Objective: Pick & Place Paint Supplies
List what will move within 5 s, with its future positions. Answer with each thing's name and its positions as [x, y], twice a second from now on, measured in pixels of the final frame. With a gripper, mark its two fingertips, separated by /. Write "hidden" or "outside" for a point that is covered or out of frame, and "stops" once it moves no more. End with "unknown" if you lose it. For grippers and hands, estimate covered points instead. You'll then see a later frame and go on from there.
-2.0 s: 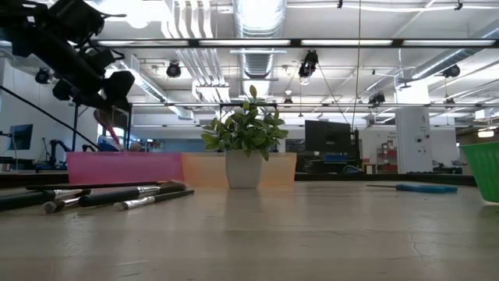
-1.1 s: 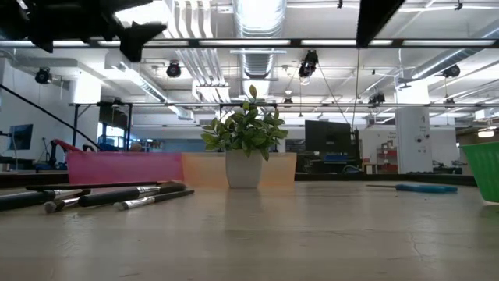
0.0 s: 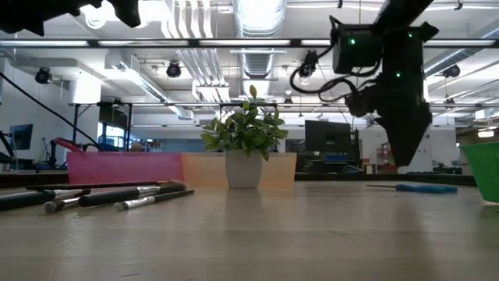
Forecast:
blue-handled scissors: [415, 188] [415, 188] [415, 188] [415, 189] [412, 182] [408, 179] [407, 188] [407, 188] [408, 188] stops
robot's right gripper: [398, 164]/[404, 164] [398, 180]/[404, 178] [408, 199]/[412, 196] [407, 195]/[408, 195] [394, 177]/[394, 177] [392, 163]/[393, 163] [391, 165]/[391, 165] [375, 175]/[377, 175] [377, 180]/[381, 179] [389, 194]/[391, 192] [391, 194]/[392, 194]

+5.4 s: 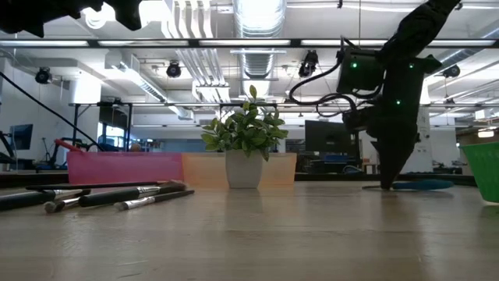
blue-handled scissors: [411, 185] [364, 148] [325, 96] [308, 52] [290, 30] [271, 17] [256, 14] [223, 42] [152, 76] [141, 121] [129, 136]
robot's left gripper: outside outside [208, 36]/[187, 20] [256, 41]/[241, 25] [269, 37]/[257, 18] [272, 26]/[261, 2] [269, 12]/[268, 10] [238, 40]/[237, 38] [154, 80]/[155, 81] [145, 125]/[146, 126] [127, 133]/[132, 135]
robot's right gripper: [387, 190]/[387, 190] [340, 134]/[340, 135] [309, 81]/[309, 82] [293, 26]/[293, 28] outside/[279, 0] outside outside outside outside [282, 3]/[282, 4] [277, 11]/[277, 12]

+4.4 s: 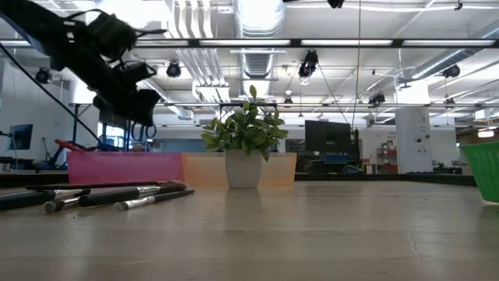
blue-handled scissors: [143, 117] [131, 135] [118, 143] [107, 148] hidden hidden hidden hidden hidden hidden hidden
robot's left gripper: [149, 121]/[150, 121] [133, 132]/[136, 133] [112, 138]/[119, 141] [86, 136]/[94, 141] [75, 141]/[84, 146] [88, 151]/[96, 156] [80, 137]/[89, 141] [62, 130]/[72, 135] [62, 138]/[71, 143] [81, 147]/[90, 151] [108, 145]/[116, 148]
robot's right gripper: outside [277, 9]/[277, 10] [278, 18]/[279, 19] [279, 18]/[279, 19] [279, 19]/[279, 20] [279, 20]/[280, 21] [282, 28]/[283, 29] [284, 32]/[284, 33] [286, 37]/[286, 38] stops

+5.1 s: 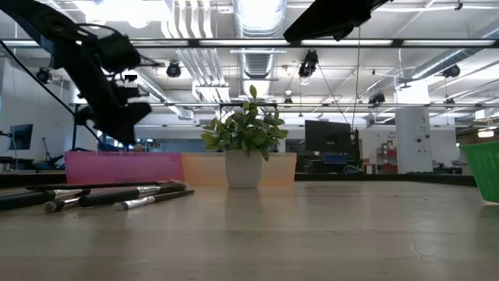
thin black paintbrush: [98, 185] [98, 185] [98, 185] [98, 185] [98, 185] [98, 185] [100, 185] [109, 177] [139, 129] [181, 83] [210, 103]
small round-tipped brush: [67, 201] [67, 201] [67, 201] [67, 201] [67, 201] [67, 201] [80, 200] [98, 199] stops
robot's left gripper: [121, 143]/[128, 144] [167, 73]/[160, 67] outside [139, 13]/[128, 10] [149, 91]/[142, 91] [125, 149]/[117, 148] [132, 174]/[126, 175] [135, 191]/[134, 192] [146, 138]/[145, 138] [199, 76]/[199, 77] [215, 100]/[215, 100]
robot's right gripper: [286, 38]/[286, 38] [287, 38]/[286, 38] outside outside outside outside outside outside outside outside outside

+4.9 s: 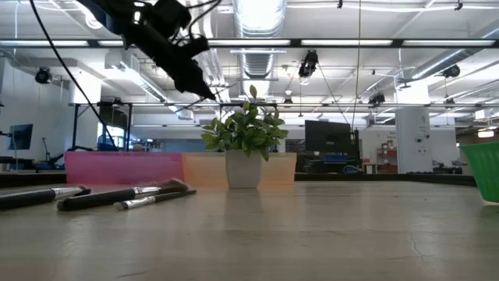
thin black paintbrush: [206, 98] [226, 119] [230, 135] hidden hidden hidden hidden hidden hidden hidden hidden
thick black-handled brush: [40, 197] [40, 197] [40, 197] [40, 197] [40, 197] [40, 197] [40, 197] [42, 197] [55, 192] [78, 181] [122, 150]
robot's left gripper: [214, 94]/[214, 94] [232, 115]/[232, 115] [243, 129]/[243, 130] [235, 114]/[236, 115] [169, 75]/[166, 72] [103, 68]/[96, 66] [84, 162]/[75, 163] [83, 177]/[73, 178] [87, 190]/[76, 192] [90, 198]/[82, 200] [110, 182]/[109, 182]

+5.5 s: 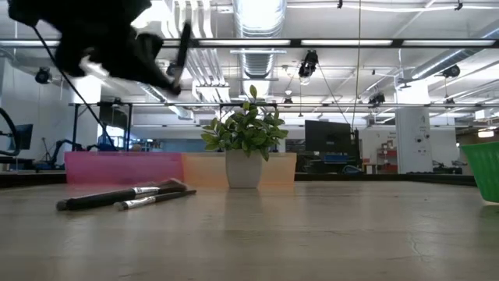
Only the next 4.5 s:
thick black-handled brush: [182, 58] [223, 71] [232, 118] [232, 130] hidden hidden hidden hidden hidden hidden
small round-tipped brush: [95, 199] [97, 199] [97, 199] [97, 199] [97, 199] [97, 199] [97, 199] [108, 197] [115, 197] [115, 197]
robot's left gripper: [167, 95]/[167, 95] [207, 87]/[207, 87] [221, 134]/[221, 134] [217, 140]/[219, 139] [212, 133]/[213, 131] [136, 151]/[124, 147] [118, 147]/[98, 150] [92, 195]/[68, 200] [105, 185]/[81, 190] [109, 188]/[85, 194]

